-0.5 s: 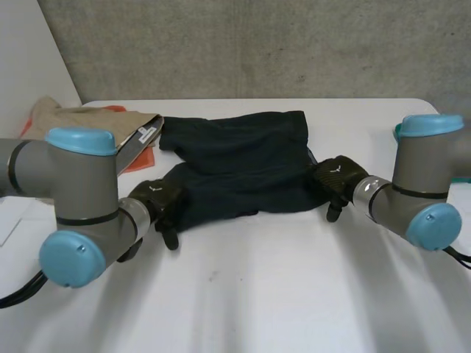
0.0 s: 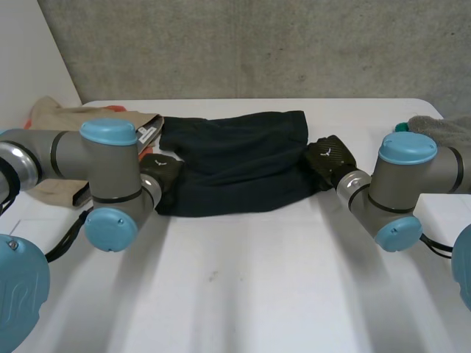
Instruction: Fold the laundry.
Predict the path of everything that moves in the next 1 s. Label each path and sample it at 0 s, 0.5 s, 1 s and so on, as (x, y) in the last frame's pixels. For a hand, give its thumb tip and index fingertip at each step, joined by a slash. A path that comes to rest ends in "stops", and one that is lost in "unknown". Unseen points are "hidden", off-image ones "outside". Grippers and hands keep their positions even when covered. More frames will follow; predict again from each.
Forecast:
black shorts: (236, 164) (247, 207) (261, 236)
left robot hand: (169, 207)/(175, 194) (158, 257)/(175, 232) (159, 240)/(174, 219)
right robot hand: (320, 187)/(309, 173) (358, 246)/(342, 231) (366, 242)/(347, 223)

